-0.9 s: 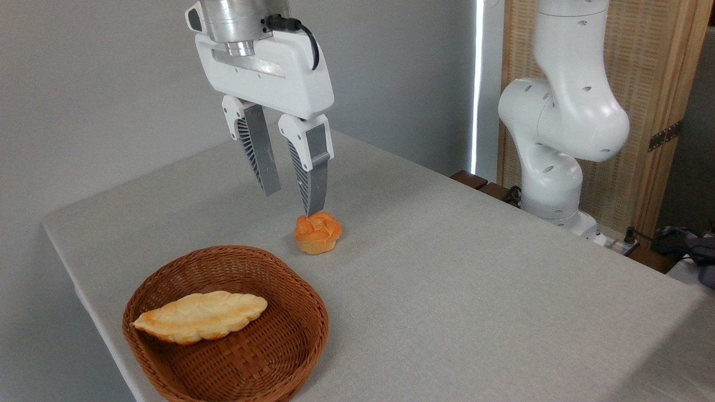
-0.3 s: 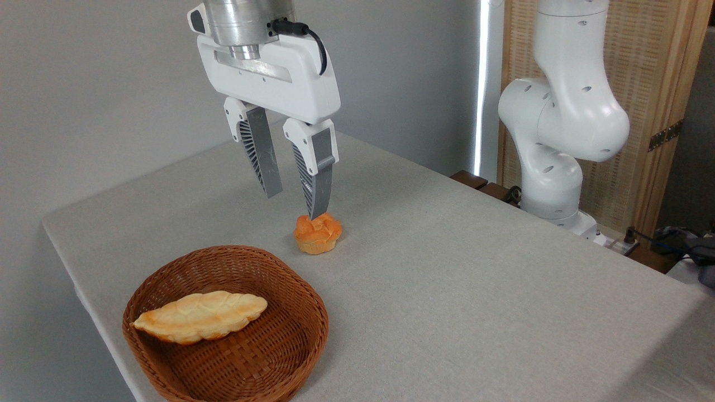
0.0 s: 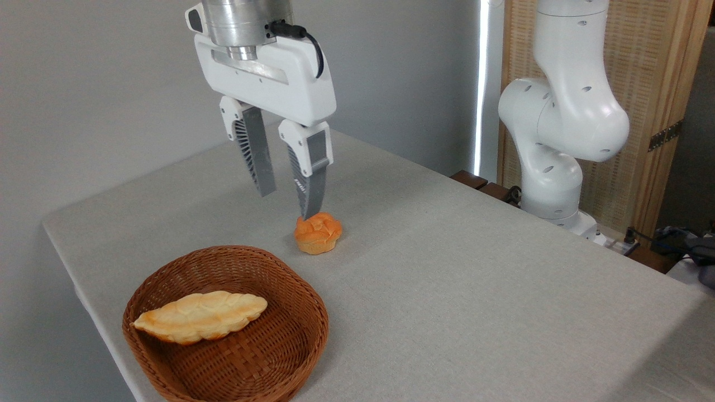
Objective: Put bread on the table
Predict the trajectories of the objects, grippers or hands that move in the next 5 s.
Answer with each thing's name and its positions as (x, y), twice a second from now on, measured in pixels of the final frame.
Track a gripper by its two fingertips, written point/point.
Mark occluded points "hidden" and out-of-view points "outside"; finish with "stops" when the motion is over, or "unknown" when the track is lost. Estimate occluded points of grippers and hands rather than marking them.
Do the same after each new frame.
long pale braided bread: (201, 316) (201, 316) (201, 316) (201, 316) (201, 316) (200, 318) (202, 321) (202, 323) (200, 321) (202, 294) (244, 269)
robot gripper: (267, 193)/(311, 217) (241, 222)/(265, 256) (223, 259)/(239, 294) (220, 279)/(231, 314) (223, 288)/(228, 322) (214, 303)/(217, 337) (212, 310)/(216, 345) (212, 315)/(215, 341) (208, 312)/(211, 335) (208, 283)/(216, 306) (247, 257)/(259, 279)

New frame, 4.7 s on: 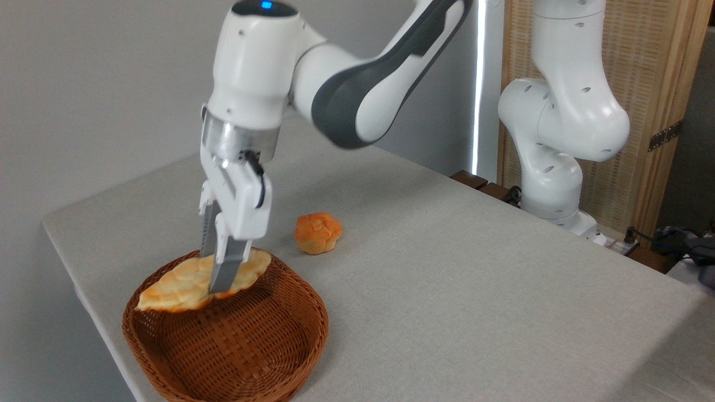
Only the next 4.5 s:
long pale braided bread: (203, 280) (270, 261) (337, 242) (383, 259) (391, 271) stops
robot gripper: (209, 268)/(219, 291) (272, 250)/(286, 271) (336, 231)/(353, 250) (380, 246)/(398, 264) (387, 256)/(408, 278) (374, 243)/(404, 277) (344, 212)/(379, 243) (264, 193)/(305, 217) (256, 190)/(298, 214) (257, 192)/(299, 216)

